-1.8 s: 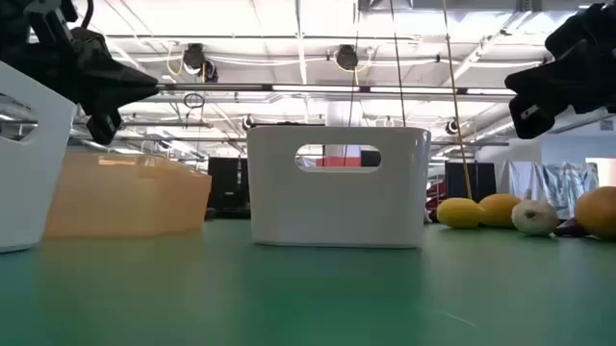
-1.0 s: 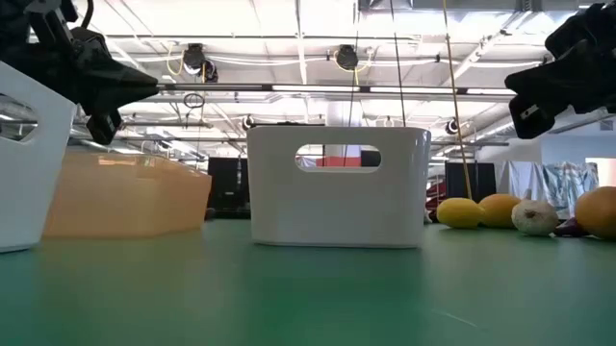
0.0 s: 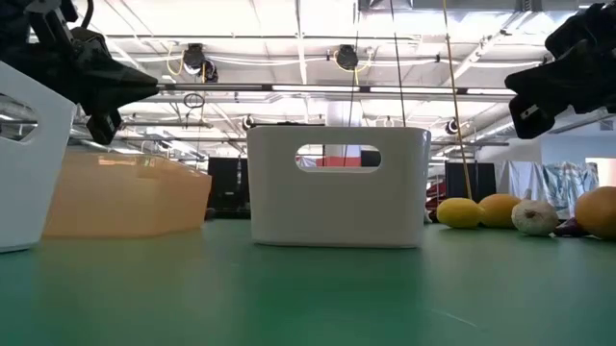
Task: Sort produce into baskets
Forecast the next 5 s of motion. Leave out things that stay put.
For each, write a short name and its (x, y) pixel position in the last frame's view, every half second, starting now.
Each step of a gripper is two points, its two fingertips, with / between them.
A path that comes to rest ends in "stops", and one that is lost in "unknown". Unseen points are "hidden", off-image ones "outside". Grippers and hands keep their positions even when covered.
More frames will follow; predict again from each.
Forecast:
robot's left gripper: (155, 92)/(152, 85) (155, 92)/(152, 85) (155, 92)/(152, 85) (155, 92)/(152, 85) (155, 92)/(152, 85) (162, 93)/(161, 88) (164, 83)/(163, 76) (174, 56)/(175, 49) (206, 4)/outside (194, 5)/(196, 0) (201, 24)/(203, 14)
robot's right gripper: (505, 84)/(505, 84) (505, 84)/(505, 84) (505, 84)/(505, 84) (505, 84)/(505, 84) (505, 84)/(505, 84) (493, 51)/(493, 51) (473, 40)/(473, 40) (443, 11)/(443, 11) (437, 78)/(438, 80) (436, 145)/(441, 147) (455, 190)/(459, 187)

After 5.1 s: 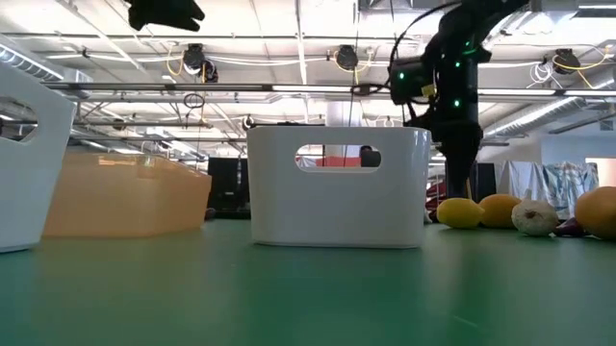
yellow lemon: (460, 212) (460, 212) (460, 212) (435, 186) (373, 120) (354, 84) (351, 87) (345, 148) hidden hidden hidden
robot's left gripper: (200, 30)/(204, 18) (173, 74)/(183, 62) (151, 122)/(163, 113) (172, 117)/(186, 102) (171, 121)/(186, 109) (175, 137)/(188, 130) (200, 125)/(208, 113) (201, 121)/(204, 103) (202, 119)/(202, 102) (203, 118)/(205, 100) (211, 110)/(219, 88)
robot's right gripper: (458, 195)/(461, 191) (462, 219)/(465, 216) (459, 225)/(463, 222) (446, 202)/(451, 201) (354, 116)/(360, 135) (341, 74)/(340, 99) (333, 81)/(339, 105) (320, 110)/(338, 139) (369, 109)/(398, 145) (552, 139)/(587, 131) (562, 147)/(603, 149)

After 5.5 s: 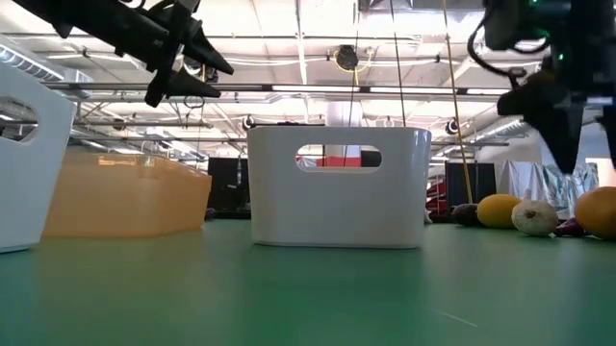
large orange: (604, 212) (604, 212) (604, 212) (604, 212) (595, 203) (427, 89) (339, 66) (337, 86) hidden hidden hidden
robot's left gripper: (221, 93)/(233, 70) (220, 95)/(232, 72) (219, 100)/(228, 78) (220, 98)/(227, 74) (220, 97)/(227, 74) (220, 98)/(228, 74) (218, 101)/(226, 78) (216, 104)/(224, 82) stops
robot's right gripper: (570, 178)/outside (567, 189)/outside (572, 211)/outside (579, 221)/outside (582, 211)/outside (394, 74)/(420, 105) (302, 42)/(315, 86) (325, 78)/(339, 102) (323, 75)/(344, 111) (383, 128)/(404, 151) (453, 165)/(459, 161)

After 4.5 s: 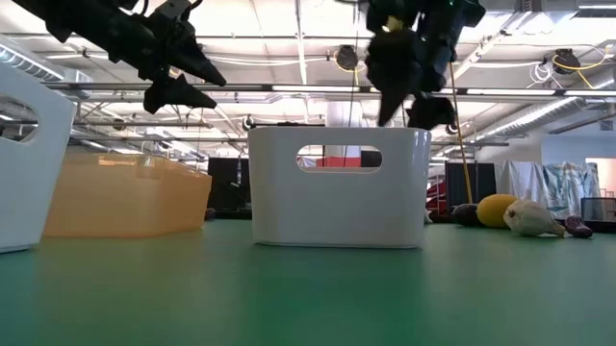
yellow-orange mango: (501, 211) (501, 211) (501, 211) (501, 211) (503, 211) (496, 194) (418, 144) (336, 105) (325, 143) (355, 178) (366, 190)
robot's left gripper: (216, 104)/(224, 82) (216, 105)/(224, 83) (216, 105)/(224, 83) (214, 107)/(224, 83) (209, 114)/(220, 92) (209, 113)/(220, 93) (212, 111)/(218, 95) (220, 124)/(223, 109) (226, 119)/(229, 99) (229, 115)/(233, 93) (229, 117)/(235, 99)
robot's right gripper: (383, 128)/(404, 151) (453, 165)/(459, 161) (480, 189)/(485, 182) (503, 209)/(501, 201) (510, 222)/(510, 215) (503, 204)/(506, 199) (397, 146)/(413, 155) (300, 89)/(318, 115) (303, 100)/(323, 128) (317, 97)/(338, 136) (494, 79)/(540, 127)

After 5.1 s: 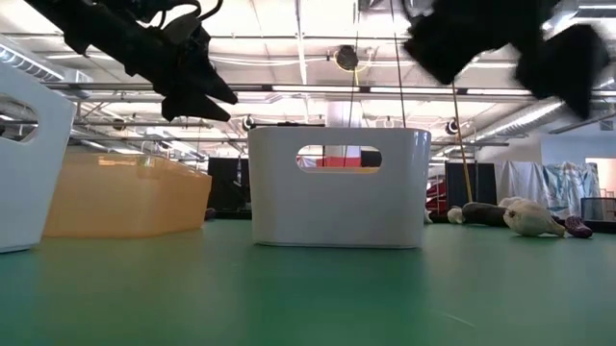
robot's left gripper: (229, 117)/(235, 100) (230, 119)/(235, 103) (231, 120)/(239, 105) (231, 120)/(239, 105) (230, 121)/(238, 106) (230, 121)/(238, 106) (230, 122)/(238, 108) (231, 121)/(239, 107) (232, 119)/(240, 105) (232, 120)/(240, 106) (231, 125)/(240, 112)
robot's right gripper: (554, 57)/(606, 109) outside outside outside outside outside outside outside outside outside outside

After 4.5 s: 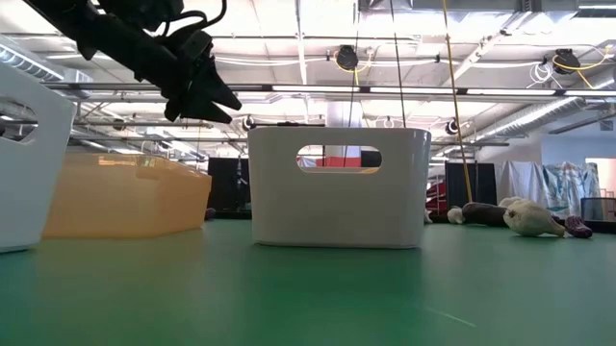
small orange: hidden hidden hidden hidden hidden hidden hidden (425, 112) (397, 137) (369, 162) (352, 177)
robot's left gripper: (232, 120)/(240, 106) (231, 125)/(240, 112) (234, 135)/(244, 122) (242, 123)/(252, 109) (246, 118)/(255, 101) (246, 117)/(255, 101) (248, 117)/(256, 96) (229, 120)/(238, 97) (179, 146)/(191, 136) (169, 157)/(188, 149) (165, 177)/(187, 170)
robot's right gripper: outside outside outside outside outside outside (543, 92)/(586, 125) (360, 80)/(378, 113) (325, 118)/(348, 146) (321, 138)/(348, 156) (330, 145)/(362, 166)

